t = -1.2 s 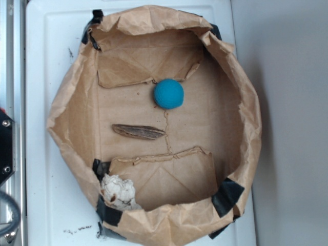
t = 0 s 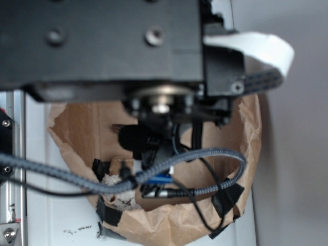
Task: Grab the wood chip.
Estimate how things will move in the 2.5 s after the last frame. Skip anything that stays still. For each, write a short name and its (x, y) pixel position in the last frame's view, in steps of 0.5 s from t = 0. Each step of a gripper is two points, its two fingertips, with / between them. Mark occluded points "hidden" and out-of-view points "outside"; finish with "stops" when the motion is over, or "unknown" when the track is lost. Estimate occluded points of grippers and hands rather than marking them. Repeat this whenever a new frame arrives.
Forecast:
brown wood chip: (138, 132) hidden (139, 125) hidden hidden hidden
black robot gripper: (160, 72)/(153, 145) (156, 77)/(149, 143) (154, 84)/(147, 137) (156, 89)/(150, 128) (155, 97)/(151, 121) (155, 103)/(152, 116)

